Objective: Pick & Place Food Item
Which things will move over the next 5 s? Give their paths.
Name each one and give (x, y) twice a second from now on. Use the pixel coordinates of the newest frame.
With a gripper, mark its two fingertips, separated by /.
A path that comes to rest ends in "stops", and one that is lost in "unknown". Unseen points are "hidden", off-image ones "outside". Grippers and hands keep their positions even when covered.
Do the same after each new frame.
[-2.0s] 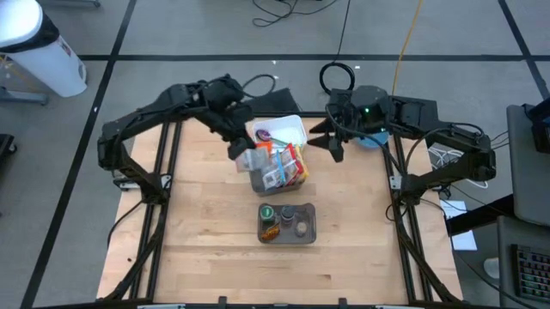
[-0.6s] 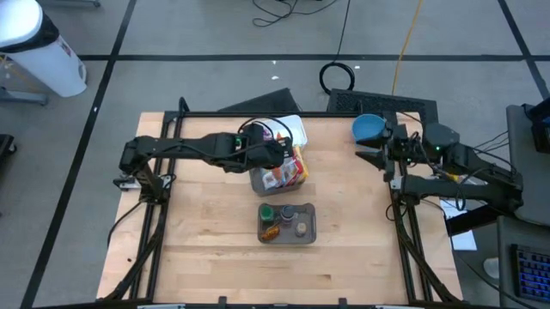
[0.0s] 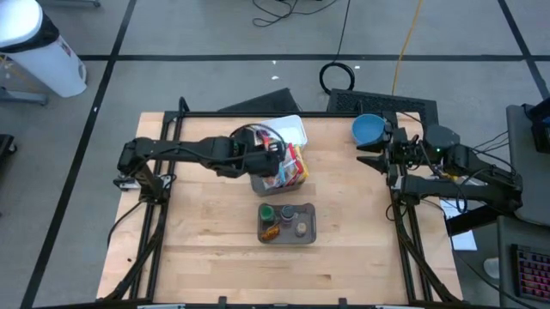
orange snack bag: (267, 155) (262, 160) (262, 166) (261, 172) stops
robot's left gripper: (267, 150)/(267, 150) (255, 151)/(255, 151) (254, 147)/(254, 147) (259, 159)/(259, 159) (261, 164)/(261, 164) (266, 169)/(266, 169) (270, 167)/(273, 166) (268, 153)/(280, 153) (259, 141)/(264, 147) (230, 147)/(230, 148) (206, 156)/(206, 157)
robot's right gripper: (356, 158)/(355, 149) (355, 158)/(355, 149) (355, 158)/(355, 149) (355, 158)/(355, 149) (355, 158)/(355, 149) (354, 158)/(354, 149) (354, 158)/(354, 149) (354, 158)/(354, 149) (355, 149)/(355, 141) (367, 132)/(367, 132) (369, 141)/(369, 141)

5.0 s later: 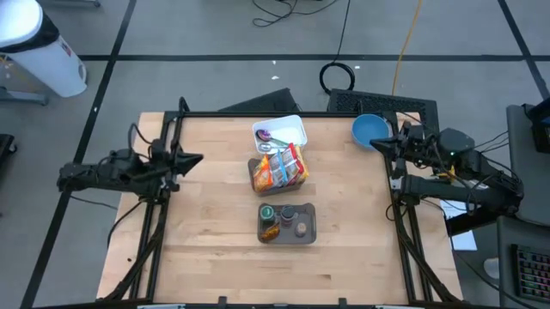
robot's left gripper: (205, 157)/(205, 157) (209, 162)/(209, 163) (214, 166)/(214, 166) stops
robot's right gripper: (368, 142)/(368, 142) (372, 141)/(372, 141) (368, 148)/(368, 148) (353, 153)/(353, 153) (346, 161)/(346, 161) (344, 166)/(344, 166) stops

